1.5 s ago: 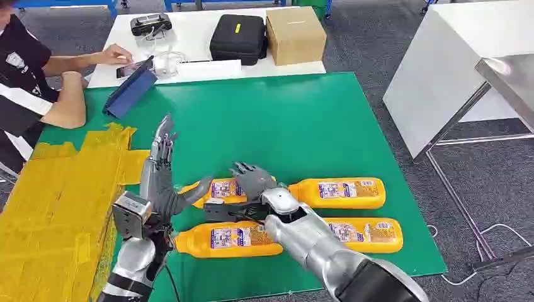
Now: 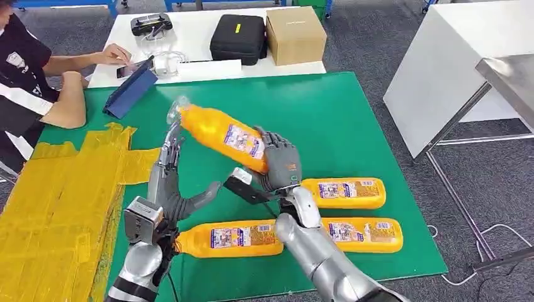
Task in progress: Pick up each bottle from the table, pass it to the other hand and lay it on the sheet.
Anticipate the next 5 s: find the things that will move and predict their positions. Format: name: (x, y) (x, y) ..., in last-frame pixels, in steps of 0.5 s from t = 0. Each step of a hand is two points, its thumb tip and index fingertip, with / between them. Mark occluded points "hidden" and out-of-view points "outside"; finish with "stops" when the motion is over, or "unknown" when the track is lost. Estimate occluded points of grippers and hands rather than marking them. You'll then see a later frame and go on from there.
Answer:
orange detergent bottle: (224, 136) (209, 147) (195, 157) (187, 161) (180, 163) (174, 165) (173, 165) (173, 165) (175, 163) (185, 154) (116, 149)
left robot hand: (219, 184)/(179, 117) (215, 182)/(176, 118) (211, 180)/(174, 119) (211, 181)/(179, 126) (211, 182)/(186, 135) (212, 184)/(192, 144) (212, 184)/(194, 146) (212, 184)/(194, 146) (212, 181)/(191, 145) (212, 169)/(177, 140) (127, 164)/(117, 127)
right robot hand: (253, 174)/(255, 128) (236, 185)/(239, 139) (219, 196)/(222, 150) (213, 200)/(216, 154) (210, 203)/(213, 155) (207, 205)/(210, 156) (206, 205)/(209, 156) (206, 205)/(209, 156) (207, 204)/(212, 154) (209, 197)/(227, 145) (211, 195)/(239, 130)
human hand on the right: (123, 63)/(131, 64) (125, 62)/(132, 63) (126, 62)/(133, 61) (126, 62)/(133, 62) (124, 62)/(131, 62) (123, 63)/(130, 63) (118, 73)/(126, 71) (112, 86)/(121, 80) (108, 84)/(124, 76) (109, 81)/(124, 78) (107, 80)/(123, 69)

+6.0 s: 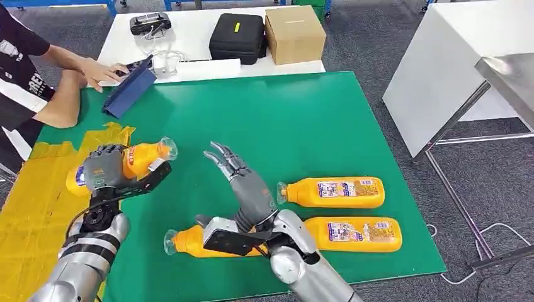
orange detergent bottle: (120, 167) (104, 183) (101, 184) (117, 188) (138, 212) (143, 223) (139, 224) (135, 215) (139, 182) (149, 133) (159, 84)
orange detergent bottle: (226, 239) (226, 239) (226, 239) (226, 239) (226, 239) (220, 236) (210, 230) (213, 250) (215, 257) (216, 255) (218, 253)
left robot hand: (133, 173)/(124, 146) (123, 190)/(110, 159) (126, 188)/(109, 152) (145, 184)/(130, 144) (161, 185)/(130, 135) (173, 187)/(133, 128) (184, 191)/(137, 123) (184, 199)/(137, 126) (183, 204)/(136, 129) stops
right robot hand: (197, 219)/(204, 153) (188, 230)/(189, 171) (194, 235)/(190, 185) (210, 243)/(205, 197) (226, 259)/(219, 215) (225, 255)/(222, 216) (214, 239)/(217, 204) (223, 240)/(223, 213) (227, 240)/(228, 207) (226, 237)/(231, 190) (226, 234)/(235, 173)
human hand on the left: (82, 78)/(86, 83) (82, 78)/(86, 83) (81, 78)/(85, 83) (82, 77)/(87, 82) (82, 77)/(87, 82) (81, 80)/(85, 82) (78, 87)/(82, 83) (93, 179)/(93, 190) (101, 190)/(102, 202) (105, 147)/(109, 151) (108, 105)/(116, 99)
human hand on the right: (101, 91)/(121, 81) (101, 87)/(121, 76) (109, 69)/(124, 58) (123, 62)/(131, 60) stops

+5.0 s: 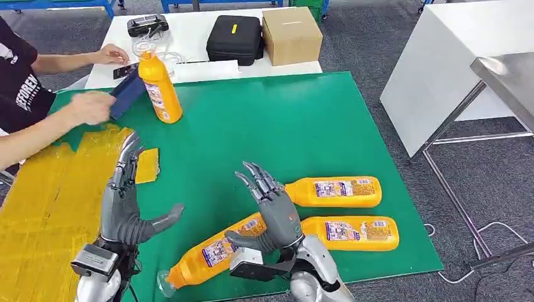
orange detergent bottle: (218, 253) (217, 253) (218, 253) (214, 249) (211, 239) (215, 222) (236, 191) (248, 168) (244, 162) (212, 178) (203, 182)
left robot hand: (181, 207)/(135, 133) (186, 197)/(144, 124) (188, 191)/(149, 120) (190, 191)/(150, 122) (190, 193)/(149, 124) (189, 195)/(148, 126) (188, 199)/(146, 130) (190, 205)/(160, 137) (196, 210)/(181, 145) (197, 203)/(178, 150) (198, 203)/(183, 147)
right robot hand: (226, 234)/(235, 173) (234, 267)/(211, 219) (249, 266)/(218, 228) (245, 253)/(219, 215) (241, 247)/(218, 211) (245, 240)/(230, 202) (257, 220)/(256, 179) (260, 205)/(270, 163) (250, 204)/(266, 161) (225, 216)/(236, 171) (221, 220)/(230, 174)
human hand on the left: (108, 105)/(116, 99) (73, 85)/(84, 83) (70, 77)/(79, 82) (75, 77)/(84, 84) stops

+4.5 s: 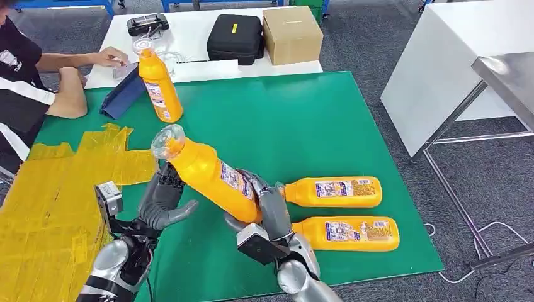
orange detergent bottle: (212, 178) (203, 182) (188, 190) (183, 191) (175, 186) (147, 157) (108, 134) (83, 166) (104, 168) (118, 156) (117, 166)
left robot hand: (197, 203)/(178, 150) (198, 203)/(183, 147) (196, 208)/(195, 148) (193, 207)/(191, 159) (189, 200)/(185, 162) (165, 164)/(155, 134) (131, 151)/(126, 113) (108, 173)/(103, 145) (124, 173)/(117, 149) (137, 175)/(123, 143) (150, 183)/(137, 145)
right robot hand: (225, 216)/(236, 171) (221, 220)/(230, 174) (210, 227)/(215, 181) (206, 228)/(208, 181) (201, 226)/(200, 176) (197, 244)/(204, 182) (231, 214)/(261, 144) (245, 200)/(284, 133) (246, 199)/(282, 133) (246, 201)/(279, 136) (251, 205)/(281, 144)
human hand on the right: (119, 65)/(128, 63) (120, 65)/(128, 62) (122, 63)/(129, 61) (122, 63)/(130, 60) (122, 63)/(130, 61) (120, 64)/(128, 61) (112, 75)/(128, 58) (113, 67)/(124, 60) (117, 64)/(126, 61) stops

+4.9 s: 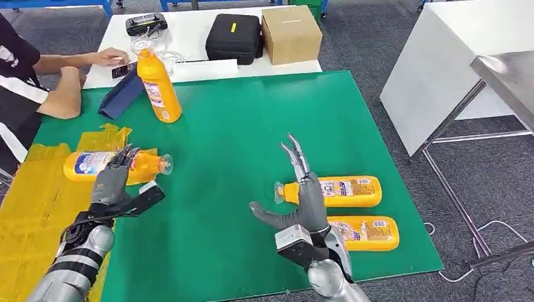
orange detergent bottle: (117, 166) (117, 167) (119, 168) (128, 103) (138, 105) (144, 106) stops
orange detergent bottle: (331, 193) (331, 193) (331, 193) (331, 193) (331, 190) (329, 188) (327, 185) (324, 183) (321, 171) (317, 156) (314, 141)
left robot hand: (150, 183)/(138, 147) (148, 184)/(135, 139) (168, 206)/(135, 132) (167, 216)/(139, 137) (167, 212)/(140, 132) (167, 208)/(140, 128) (169, 204)/(141, 125) (170, 201)/(142, 122) (180, 201)/(155, 125) (193, 203)/(171, 129) (205, 204)/(187, 133)
right robot hand: (250, 204)/(281, 143) (252, 205)/(281, 144) (294, 217)/(290, 166) (344, 206)/(340, 156) (346, 205)/(345, 156) (345, 203)/(346, 158) (340, 201)/(338, 161) (335, 199)/(330, 165) (329, 191)/(330, 155) (323, 181)/(332, 142) (317, 171)/(335, 129)
human hand on the left: (78, 75)/(85, 80) (63, 84)/(69, 73) (111, 154)/(113, 169) (133, 110)/(152, 118) (94, 94)/(103, 93) (64, 84)/(66, 77) (49, 80)/(46, 74) (33, 76)/(26, 72) stops

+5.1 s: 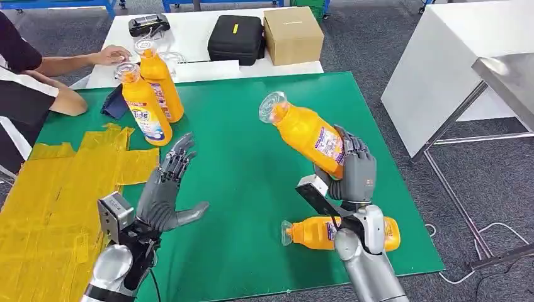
orange detergent bottle: (313, 138) (284, 133) (208, 163) (186, 168) (184, 168) (182, 169) (169, 162) (150, 152) (134, 154) (127, 172) (113, 179)
left robot hand: (208, 204)/(190, 133) (219, 197)/(204, 128) (223, 193)/(212, 122) (216, 193)/(204, 122) (213, 192)/(202, 135) (210, 191)/(199, 148) (199, 178)/(186, 143) (180, 164)/(152, 132) (155, 164)/(124, 133) (141, 177)/(133, 147) (132, 184)/(121, 151)
right robot hand: (315, 169)/(335, 126) (275, 164)/(302, 126) (214, 202)/(225, 154) (199, 208)/(205, 158) (196, 208)/(203, 157) (194, 209)/(201, 157) (194, 216)/(205, 158) (213, 213)/(235, 149) (252, 195)/(284, 135) (270, 185)/(302, 135) (272, 184)/(304, 135)

